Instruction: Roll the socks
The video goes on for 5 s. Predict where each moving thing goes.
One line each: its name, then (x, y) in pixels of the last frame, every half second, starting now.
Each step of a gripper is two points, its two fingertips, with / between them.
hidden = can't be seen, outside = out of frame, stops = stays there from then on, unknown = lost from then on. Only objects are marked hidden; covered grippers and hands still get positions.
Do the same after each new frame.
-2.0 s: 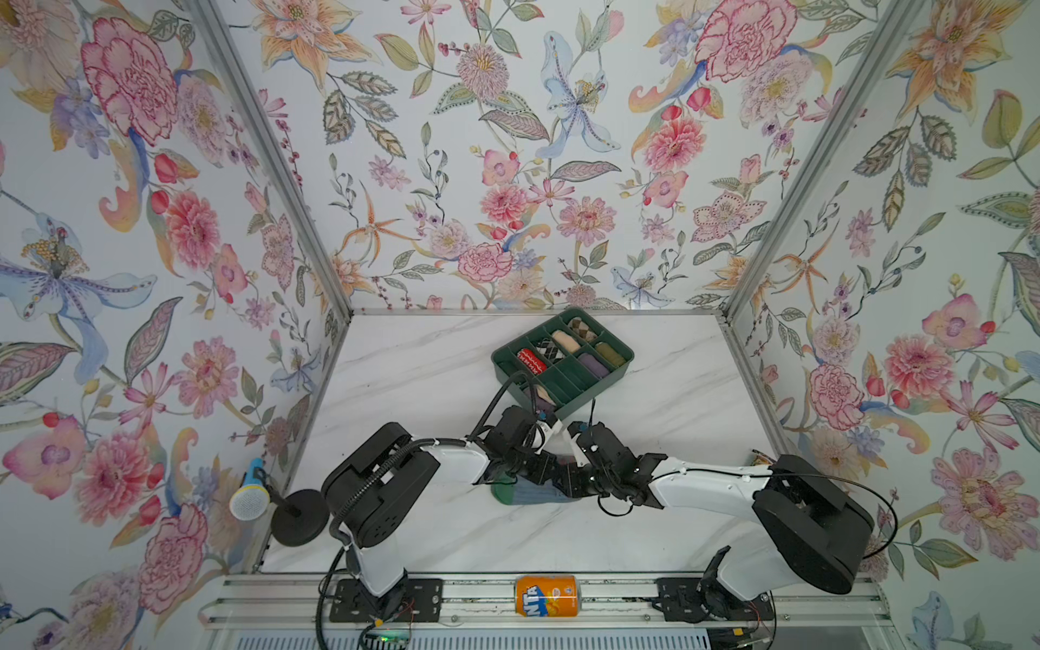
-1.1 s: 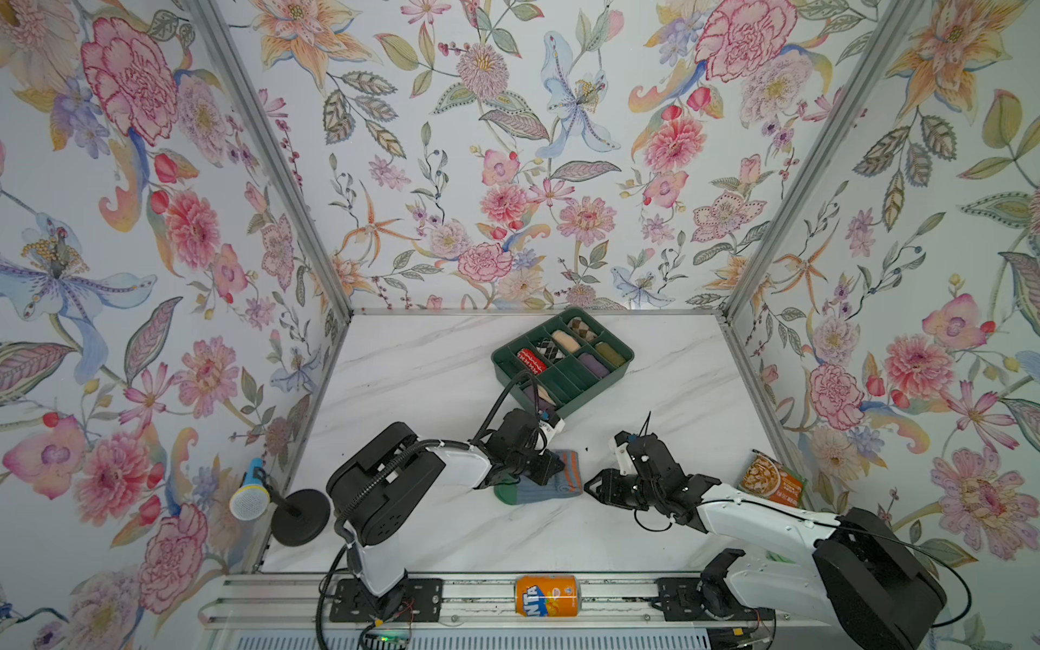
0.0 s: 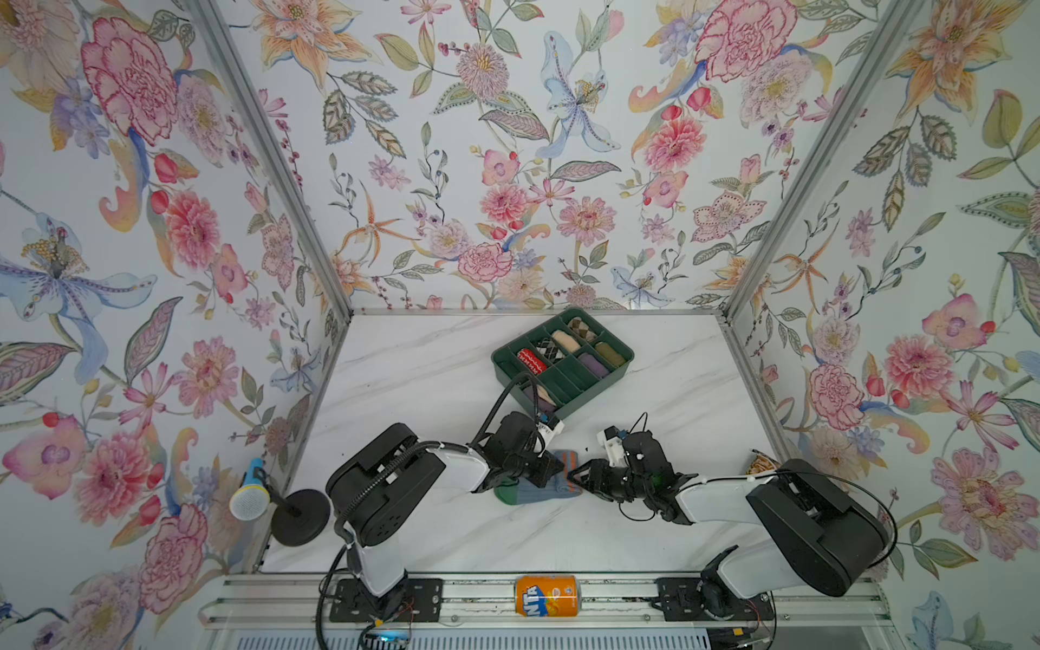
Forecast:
left gripper: (564, 465)/(559, 471) (554, 473)/(549, 480) (544, 481)/(539, 489) (541, 480)/(536, 488) (541, 474)/(537, 482) (542, 472)/(539, 478) (537, 476)/(534, 482) (549, 463)/(544, 471) (557, 465)/(551, 478) (560, 463)/(555, 476) (574, 461)/(568, 472)
right gripper: (567, 473)/(570, 479) (568, 473)/(572, 479) (570, 473)/(573, 479) (572, 471)/(576, 478) (579, 467)/(582, 476) (577, 462)/(583, 478) (564, 460)/(573, 482) (559, 465)/(569, 486) (559, 466)/(569, 487) (562, 469)/(570, 489) (581, 457)/(587, 477)

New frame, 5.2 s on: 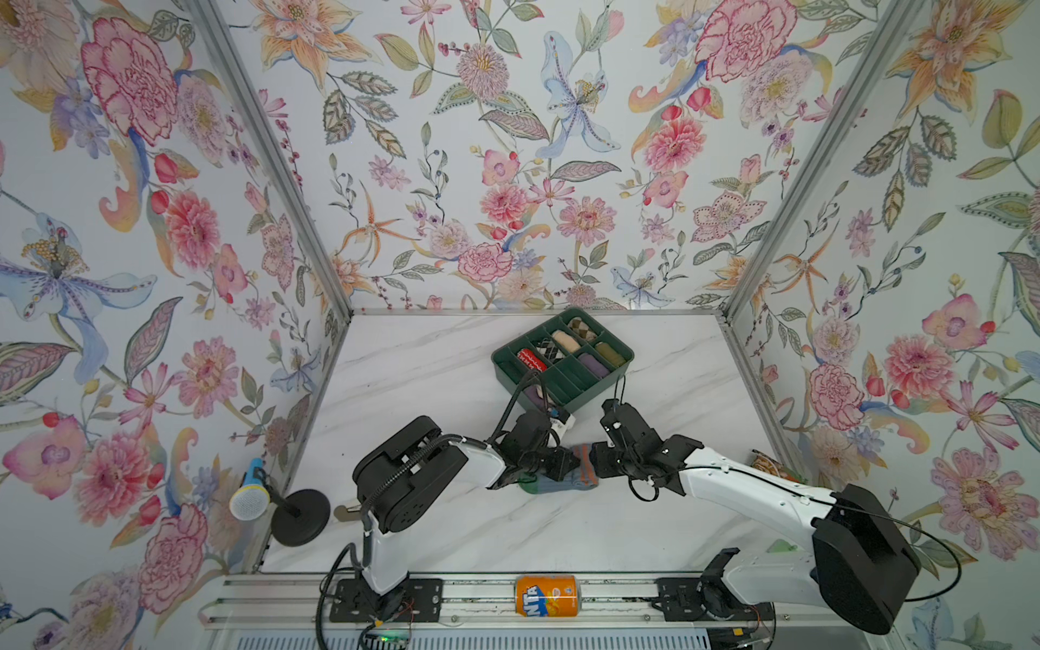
left gripper: (580, 460)/(574, 470) (580, 460)/(574, 470) (578, 462)/(572, 472) (571, 462)/(565, 477) (563, 462)/(557, 481) (557, 463)/(551, 483) (554, 460)/(548, 483) (554, 458)/(547, 481) (550, 460)/(543, 481) (539, 456)/(530, 474) (544, 458)/(532, 476)
right gripper: (590, 452)/(595, 471) (599, 455)/(602, 475) (592, 461)/(596, 475) (582, 463)/(585, 473) (572, 465)/(576, 473) (565, 468)/(569, 474) stops

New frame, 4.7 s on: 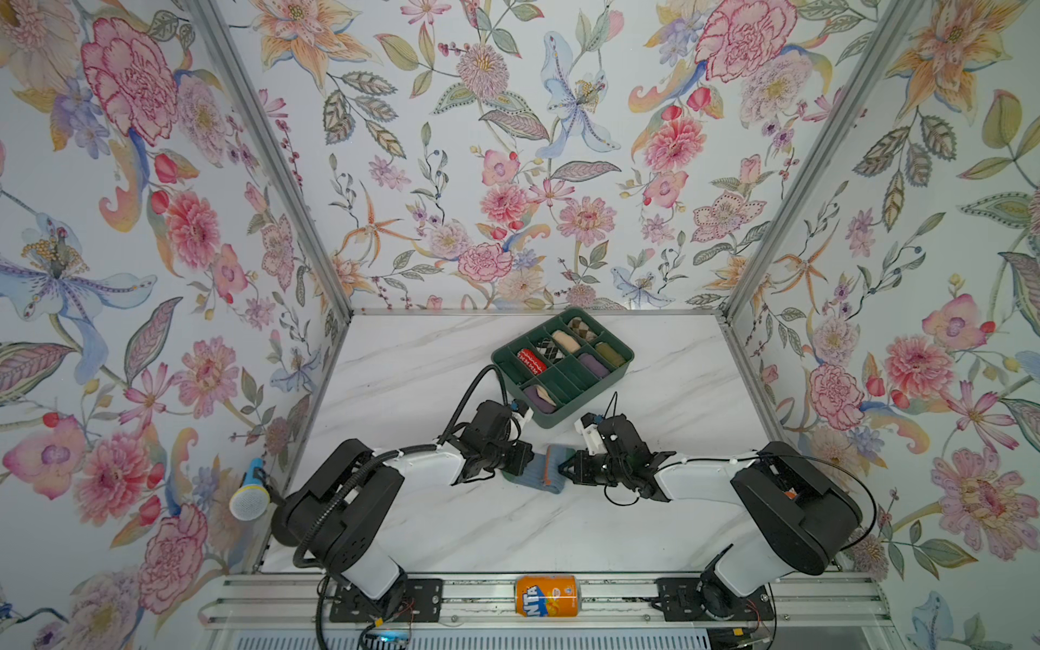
left gripper: (535, 453)/(523, 471) (549, 461)/(538, 480) (556, 462)/(545, 483) (553, 462)/(544, 478) (552, 464)/(546, 472) (552, 463)/(548, 470) (552, 463)/(547, 470) (551, 463)/(546, 470) (550, 463)/(545, 470) stops

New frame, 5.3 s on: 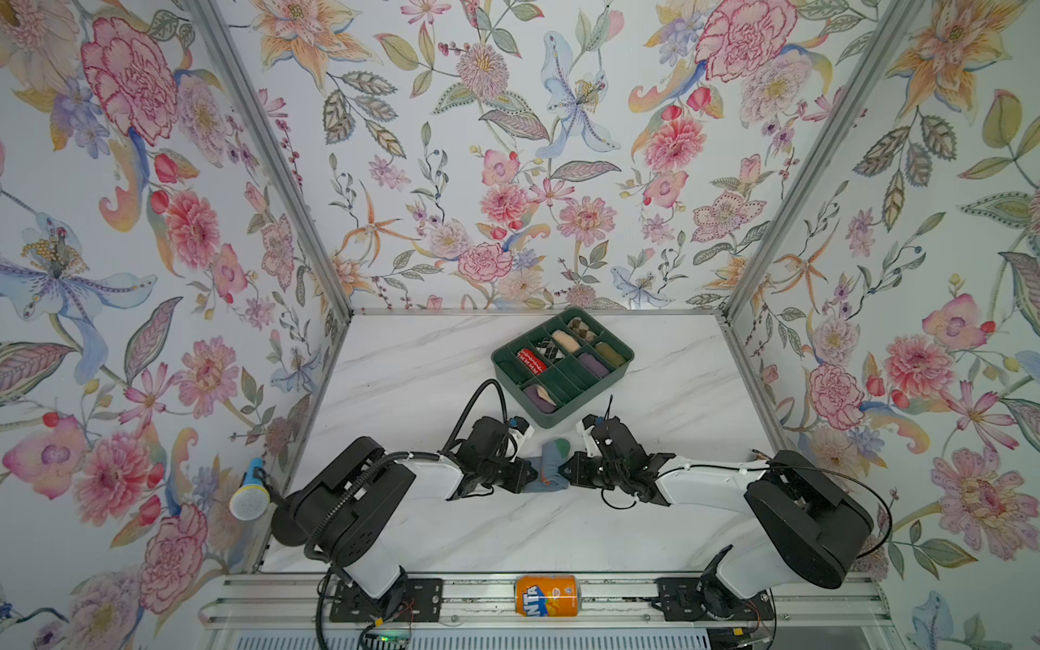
right gripper: (557, 466)/(561, 474) (560, 466)/(563, 474) (563, 465)/(566, 472) (562, 462)/(567, 473) (556, 459)/(562, 477) (552, 460)/(558, 478) (556, 460)/(562, 476) (566, 458)/(571, 472) (582, 451)/(585, 464) (577, 457)/(578, 468) (569, 456)/(571, 466)

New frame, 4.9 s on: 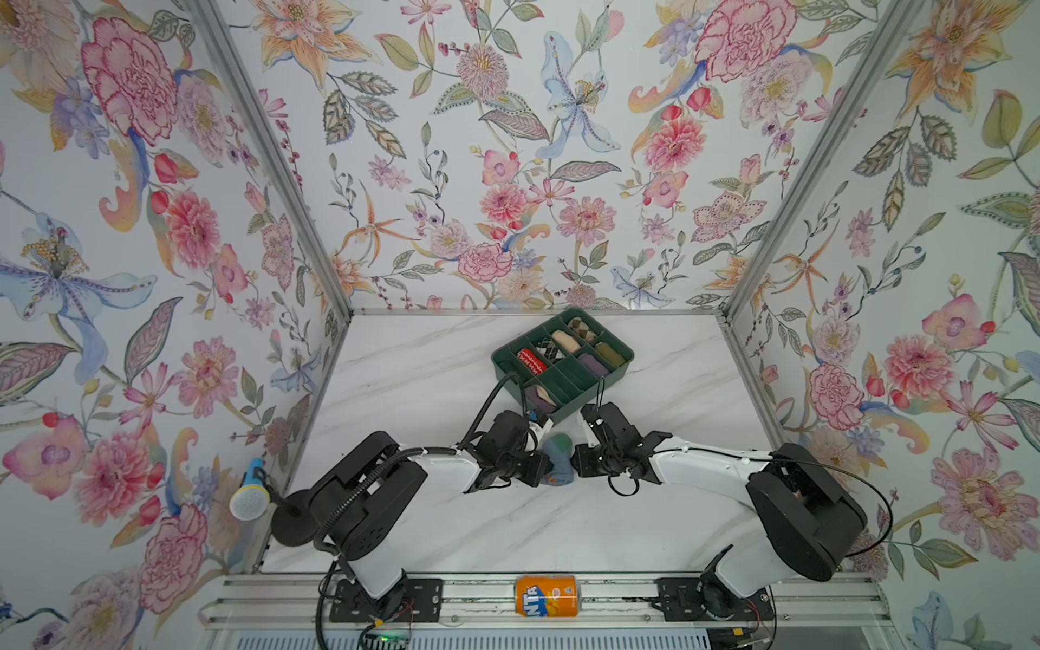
left gripper: (554, 463)/(549, 471) (549, 463)/(544, 474) (543, 465)/(536, 479) (538, 468)/(531, 483) (536, 466)/(531, 479) (536, 466)/(531, 479) (522, 453)/(514, 474) (544, 445)/(530, 468) (549, 453)/(535, 474) stops
right gripper: (570, 457)/(572, 466) (562, 453)/(565, 463) (552, 457)/(556, 465) stops

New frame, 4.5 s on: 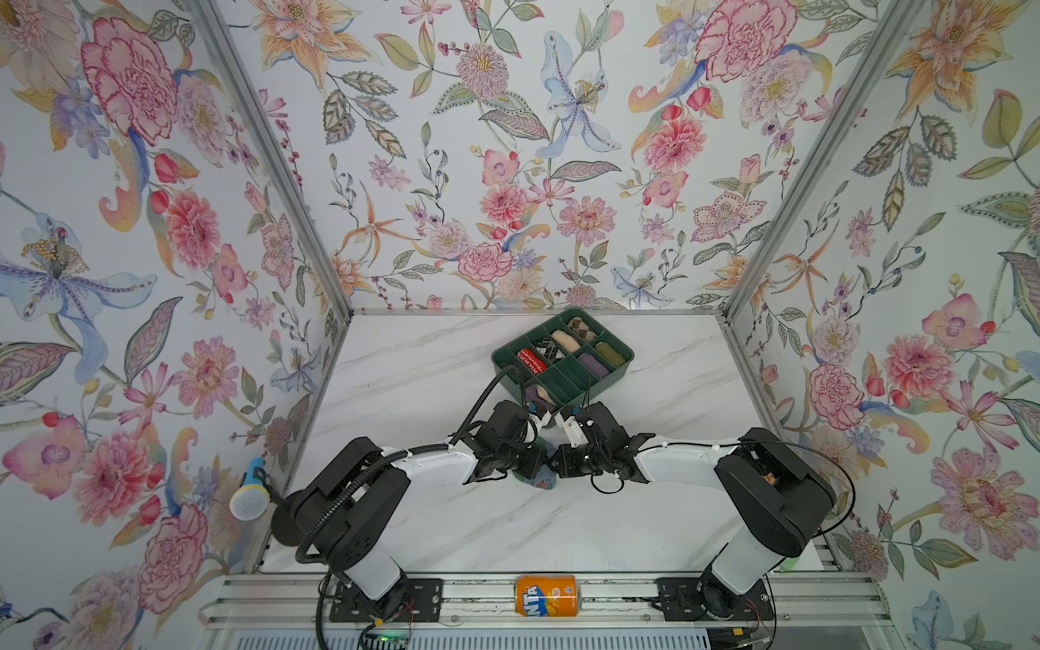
left gripper: (549, 453)/(535, 476) (545, 456)/(533, 476) (540, 459)/(532, 476) (537, 461)/(531, 474) (536, 462)/(530, 472) (534, 463)/(529, 471) (532, 463)/(527, 470) (530, 463)/(525, 470) stops

